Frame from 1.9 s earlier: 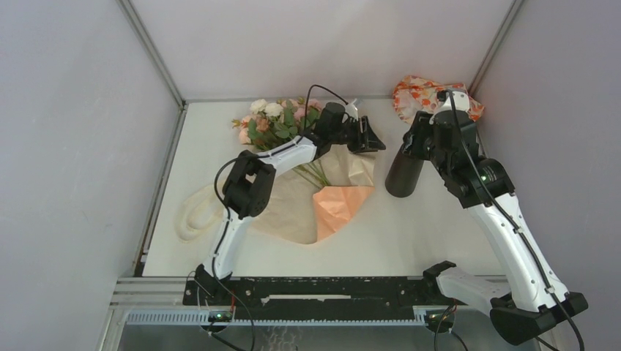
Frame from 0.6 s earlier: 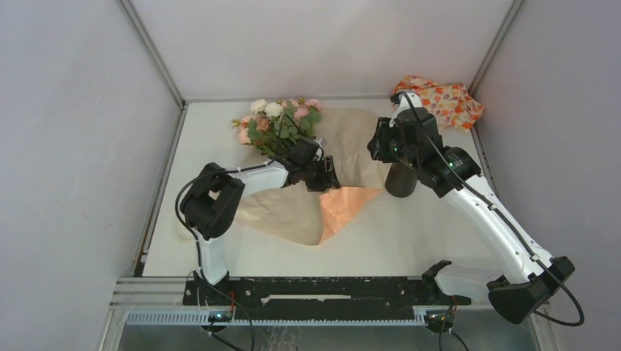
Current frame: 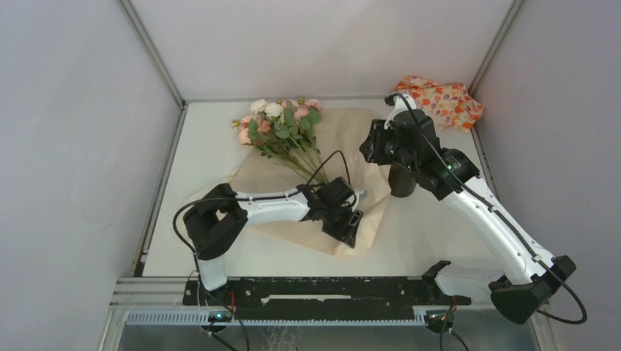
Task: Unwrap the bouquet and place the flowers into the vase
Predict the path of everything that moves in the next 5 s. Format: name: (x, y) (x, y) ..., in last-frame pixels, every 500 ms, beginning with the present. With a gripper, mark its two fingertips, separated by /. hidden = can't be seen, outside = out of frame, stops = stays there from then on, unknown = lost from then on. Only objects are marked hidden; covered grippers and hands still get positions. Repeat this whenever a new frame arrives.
tan wrapping paper: (310, 182) (310, 183) (310, 183) (310, 183) (310, 183) (310, 183) (313, 189) (318, 199) (319, 206) stops
pink flower stem with bud: (313, 139) (313, 139) (313, 139) (313, 139) (313, 139) (314, 139) (323, 145) (333, 155) (335, 161) stops
rust orange rose stem: (289, 155) (289, 155) (289, 155) (289, 155) (289, 155) (289, 155) (296, 162) (302, 173) (302, 180) stops
peach flower stem: (273, 152) (273, 152) (273, 152) (273, 152) (273, 152) (273, 152) (275, 156) (278, 163) stops
white flower stem: (290, 144) (290, 144) (290, 144) (290, 144) (290, 144) (290, 144) (299, 147) (308, 154) stops
mauve rose stem: (296, 147) (296, 147) (296, 147) (296, 147) (296, 147) (296, 147) (301, 150) (307, 156) stops
pale peach rose stem: (305, 147) (305, 147) (305, 147) (305, 147) (305, 147) (305, 147) (311, 152) (318, 161) (319, 166) stops
robot's left gripper: (342, 239)/(353, 245) (347, 250)/(358, 257) (341, 230)/(353, 239) (263, 158)/(272, 156) (256, 160)/(281, 151) (256, 164)/(280, 156) (257, 166)/(280, 157) (258, 167)/(281, 158) (259, 171)/(282, 162) stops
robot's right gripper: (361, 147)/(371, 146) (356, 149)/(368, 148) (353, 132)/(365, 131) (306, 112)/(314, 111) (296, 143)/(304, 141) (301, 153)/(309, 151) (309, 158)/(309, 158) (316, 179)/(319, 178) (323, 158)/(331, 156) (331, 158)/(337, 157) (332, 161)/(332, 161)

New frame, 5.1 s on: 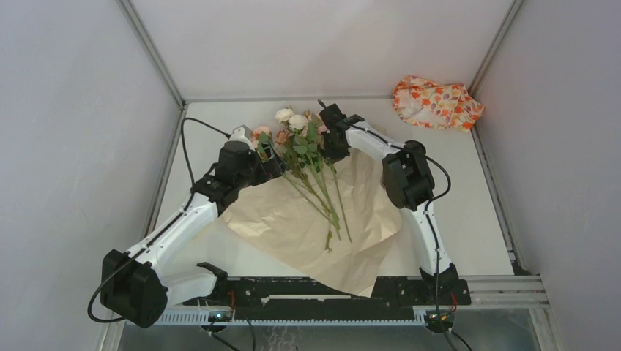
pink flower stem with bud: (335, 161) (356, 109) (388, 73) (437, 61) (457, 68) (427, 94) (426, 105) (434, 104) (441, 103) stops
robot's left gripper: (262, 173)/(285, 165) (262, 173)/(285, 165) (263, 174)/(286, 165) (266, 174)/(288, 166) (268, 177)/(289, 169) (270, 180)/(291, 171) (271, 187)/(292, 177) (280, 193)/(299, 181) (282, 186)/(293, 176) (285, 183)/(287, 182) (283, 182)/(286, 180)
robot's right gripper: (332, 161)/(332, 161) (337, 124)/(337, 124) (396, 70)/(396, 70) (464, 49)/(464, 49) (442, 80)/(442, 80) (412, 113)/(412, 113) (404, 124)/(426, 128) (416, 124)/(441, 129) (412, 132)/(434, 134) (412, 136)/(435, 138) (409, 137)/(432, 138)

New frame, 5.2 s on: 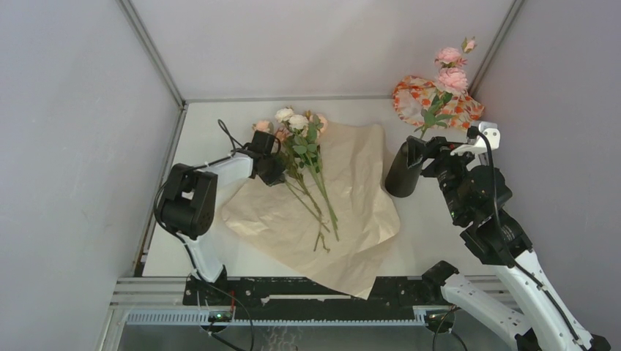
rust orange rose stem: (301, 181) (293, 181) (293, 181) (293, 181) (294, 181) (294, 181) (294, 181) (291, 160) (288, 135) (325, 77) (368, 30)
robot's left gripper: (283, 180)/(283, 180) (280, 164)/(280, 164) (291, 168)/(291, 168) (281, 167)/(290, 162) (281, 174)/(289, 170) (287, 172)/(293, 168) (288, 172)/(295, 168) (292, 169)/(292, 169) (287, 123)/(287, 123) (316, 56)/(316, 56) (362, 9)/(362, 9)
robot's right gripper: (408, 137)/(430, 138) (380, 146)/(400, 142) (333, 169)/(349, 162) (325, 177)/(341, 170) (326, 180)/(342, 173) (326, 181)/(342, 173) (326, 181)/(342, 173) (326, 181)/(341, 174) (342, 171)/(358, 165) (388, 161)/(411, 159) (426, 171)/(447, 171)

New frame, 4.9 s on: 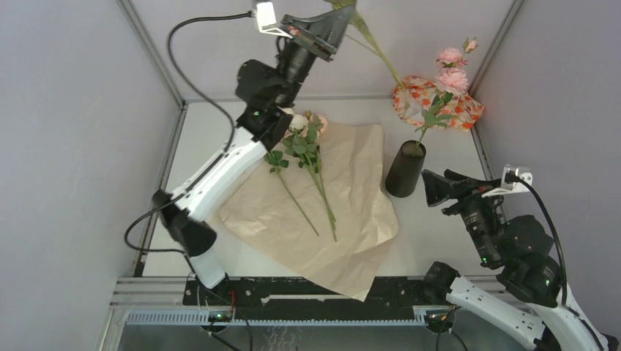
rust orange rose stem: (361, 24) (384, 54) (382, 71) (384, 85) (392, 102) (396, 112) stops
robot's left gripper: (352, 6)/(352, 6) (384, 34)/(384, 34) (385, 65)/(385, 65) (386, 84)/(386, 84) (397, 106)/(397, 106) (394, 117)/(404, 119) (380, 113)/(396, 116) (330, 92)/(348, 91) (281, 157)/(292, 149) (270, 181)/(280, 174) (272, 171)/(278, 166)
robot's right gripper: (424, 170)/(445, 170) (434, 173)/(456, 173) (434, 173)/(455, 174) (430, 174)/(451, 175) (426, 176)/(448, 176) (425, 176)/(447, 177) (420, 176)/(442, 176) (417, 175)/(439, 175) (408, 174)/(430, 174) stops

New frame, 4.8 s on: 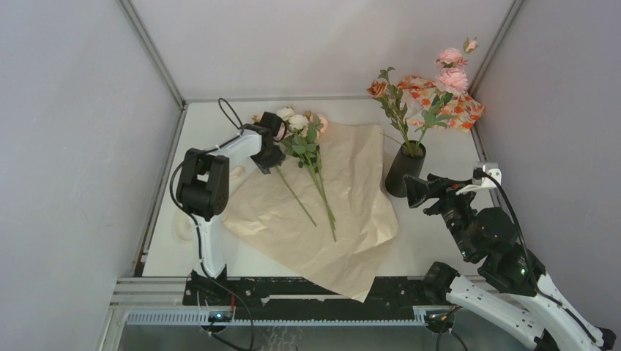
peach flower stem: (275, 160) (274, 158) (270, 126) (302, 91) (343, 56) (378, 45) (392, 55) (394, 68) (399, 81) (401, 94) (395, 103)
robot's left gripper: (270, 172)/(278, 165) (277, 167)/(277, 167) (268, 138)/(268, 138) (296, 93)/(296, 93) (326, 59)/(326, 59) (379, 54)/(379, 54) (396, 65)/(396, 65) (394, 87)/(394, 87) (398, 108)/(398, 108) (400, 126)/(404, 127) (385, 125)/(398, 129)
robot's right gripper: (405, 175)/(428, 175) (403, 175)/(425, 174) (399, 175)/(422, 175) (404, 176)/(426, 176) (416, 177)/(438, 180) (425, 177)/(447, 181) (427, 177)/(449, 181) (430, 178)/(452, 182) (429, 178)/(451, 183) (425, 180)/(447, 184) (424, 180)/(445, 184)

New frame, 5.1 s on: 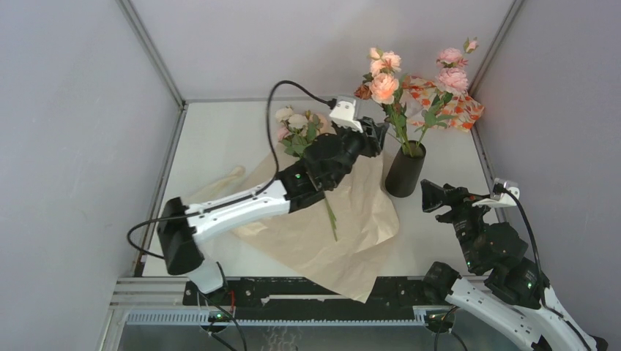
white flower stem: (309, 159) (309, 159) (309, 159) (309, 159) (309, 159) (308, 159) (307, 156) (307, 143) (332, 84) (458, 50) (456, 63)
robot's left gripper: (373, 120)/(388, 123) (296, 120)/(318, 117) (205, 146)/(221, 132) (199, 160)/(215, 147) (196, 168)/(211, 155) (201, 171)/(218, 158) (201, 171)/(217, 158) (199, 172)/(215, 159) (201, 172)/(218, 159) (222, 169)/(239, 158) (242, 164)/(259, 155)
robot's right gripper: (424, 180)/(445, 184) (394, 170)/(416, 167) (300, 182)/(321, 172) (281, 177)/(297, 170) (302, 157)/(316, 154) (302, 159)/(310, 157) (310, 158)/(310, 158) (305, 149)/(305, 149) (326, 101)/(326, 101) (442, 60)/(442, 60) (453, 74)/(453, 74)

